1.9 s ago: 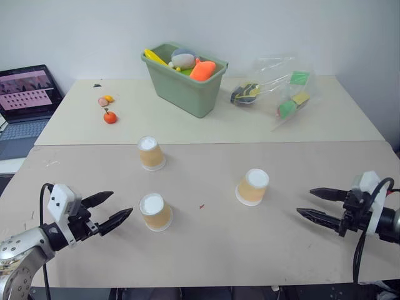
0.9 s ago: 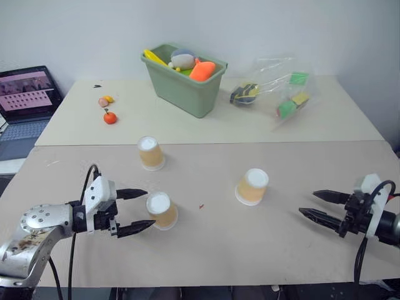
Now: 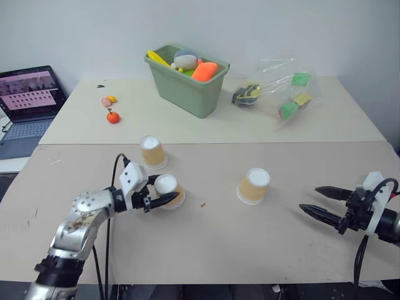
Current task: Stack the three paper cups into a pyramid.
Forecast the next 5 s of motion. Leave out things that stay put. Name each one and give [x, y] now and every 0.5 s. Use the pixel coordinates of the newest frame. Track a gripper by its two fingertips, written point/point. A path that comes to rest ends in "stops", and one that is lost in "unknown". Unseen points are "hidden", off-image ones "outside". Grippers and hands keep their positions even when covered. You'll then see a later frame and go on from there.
tan paper cup: [169, 192] [204, 176] [206, 186] [205, 183] [206, 188] [207, 193] stops
tan paper cup: [152, 153] [152, 153] [152, 153] [152, 153] [152, 153] [152, 153] [152, 153] [154, 151] [157, 149] [159, 149] [171, 180]
left gripper: [165, 176]/[180, 193] [201, 160]/[214, 178] [206, 166]/[216, 188] [190, 151]/[205, 172] [161, 149]/[181, 164] [132, 148]/[156, 156] [130, 148]/[154, 154] [135, 145]/[158, 152] [143, 139]/[165, 147] [152, 137]/[170, 142] [167, 165]/[182, 179]
right gripper: [314, 189]/[299, 205] [314, 189]/[298, 204] [315, 191]/[299, 206] [312, 189]/[295, 204] [310, 189]/[294, 204] [308, 189]/[292, 204] [304, 169]/[289, 185] [302, 163]/[288, 179] stops

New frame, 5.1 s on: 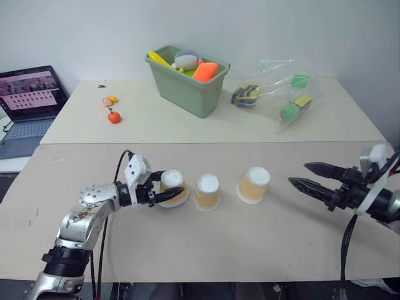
tan paper cup: [174, 188] [186, 190] [185, 184] [182, 191] stops
tan paper cup: [252, 186] [252, 186] [252, 186] [252, 186] [252, 186] [252, 185] [252, 181] [252, 177] [249, 147] [218, 155] [212, 161]
left gripper: [170, 172]/[185, 189] [186, 172]/[198, 193] [183, 157]/[196, 179] [182, 151]/[191, 175] [165, 176]/[165, 206] [161, 181]/[164, 210] [157, 181]/[162, 209] [153, 181]/[160, 208] [133, 173]/[143, 198] [139, 163]/[151, 187] [155, 166]/[165, 191]
right gripper: [304, 165]/[288, 179] [304, 166]/[289, 180] [306, 165]/[290, 179] [305, 165]/[290, 178] [292, 180]/[277, 197] [272, 175]/[258, 194] [267, 170]/[253, 187] [262, 165]/[248, 180] [260, 132]/[244, 149] [226, 135]/[212, 158] [217, 142]/[205, 165]

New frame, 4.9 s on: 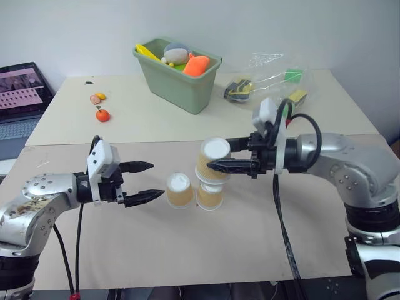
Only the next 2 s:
tan paper cup: [213, 161] [206, 163] [198, 166] [198, 170] [200, 173]
left gripper: [154, 166]/[165, 191] [157, 166]/[167, 191] [159, 166]/[170, 191] [162, 166]/[171, 191] [165, 165]/[174, 189]
right gripper: [219, 141]/[207, 164] [211, 144]/[199, 166] [203, 146]/[191, 168] [203, 149]/[190, 174] [223, 136]/[216, 160]

